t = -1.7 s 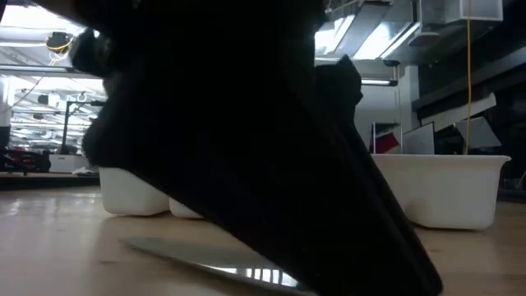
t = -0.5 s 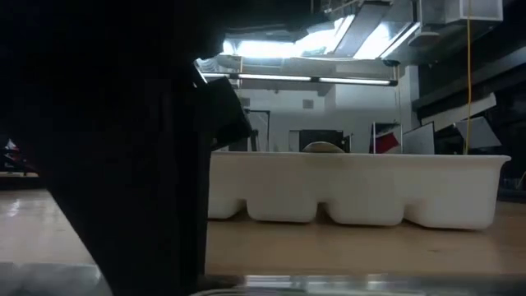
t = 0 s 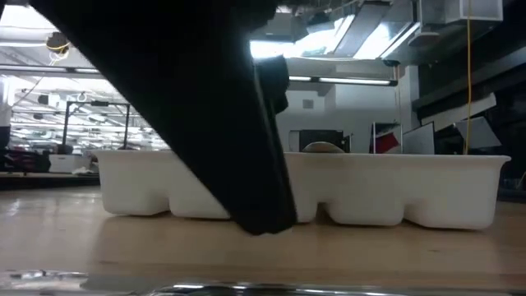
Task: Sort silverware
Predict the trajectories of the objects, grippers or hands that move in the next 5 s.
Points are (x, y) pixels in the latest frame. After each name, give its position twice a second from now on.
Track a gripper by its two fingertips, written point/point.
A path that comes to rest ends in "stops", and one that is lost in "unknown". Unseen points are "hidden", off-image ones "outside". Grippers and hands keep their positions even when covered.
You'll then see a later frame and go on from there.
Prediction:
silver table knife: (210, 288) (210, 288) (211, 288) (218, 282) (225, 277) (267, 255) (268, 222) (275, 245) hidden hidden hidden
robot's left gripper: (284, 224)/(272, 221) (263, 272)/outside outside outside outside (249, 234)/(247, 234) (281, 212)/(284, 209) (371, 114)/(380, 101) (378, 100)/(389, 82) (405, 184)/(464, 146) (394, 294)/outside
robot's right gripper: outside outside outside outside outside outside outside outside/(461, 4) outside/(461, 4) outside outside

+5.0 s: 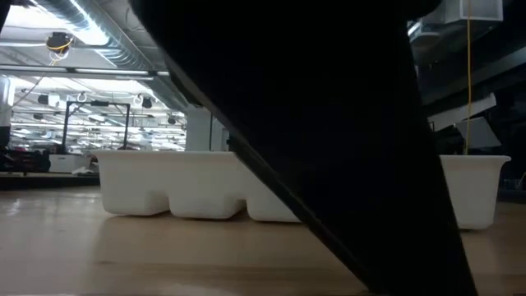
silver table knife: hidden hidden (234, 271) (234, 272) (236, 272) (239, 272) (245, 273) (263, 261) (307, 208) (339, 151) (325, 117)
robot's left gripper: (394, 294)/outside outside outside (226, 283)/outside (259, 275)/outside outside outside (288, 259)/(287, 265) (290, 253)/(291, 258) (389, 137)/(398, 132) (338, 110)/(344, 106)

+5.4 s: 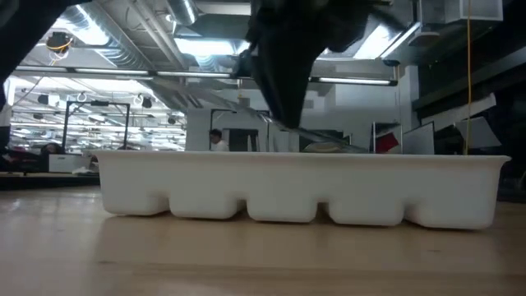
silver table knife: (275, 124) (271, 134) (266, 144) hidden hidden hidden hidden hidden hidden hidden hidden
silver fork: (261, 170) (261, 170) (261, 170) (248, 168) (240, 166) stops
robot's left gripper: (290, 126)/(293, 125) (252, 136)/(255, 136) (247, 148)/(252, 149) (254, 178)/(266, 180) (247, 177)/(264, 180) (255, 177)/(257, 177) (248, 148)/(249, 149) (233, 159)/(236, 159) (235, 182)/(243, 183) (244, 138)/(259, 139) outside
robot's right gripper: outside outside outside outside outside outside outside outside outside outside/(490, 11) (478, 43)/(464, 57)

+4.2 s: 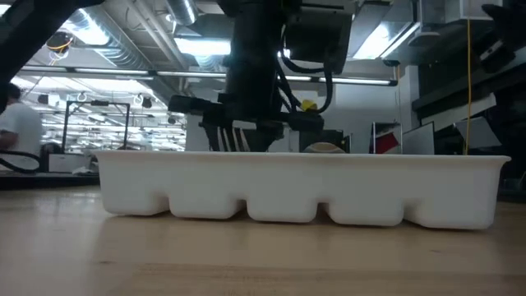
robot's left gripper: (229, 182)/(243, 185) (247, 80)/(259, 77) outside outside outside outside (119, 7)/outside (119, 46)/(111, 39) (126, 68)/(118, 63) (126, 62)/(117, 56) (126, 64)/(117, 60)
robot's right gripper: outside/(486, 5) (510, 5)/(488, 25) (475, 54)/(463, 66) (478, 43)/(464, 56) (479, 11)/(462, 26) (481, 13)/(462, 30) (441, 31)/(431, 43) (427, 64)/(418, 73) (428, 74)/(418, 83) stops

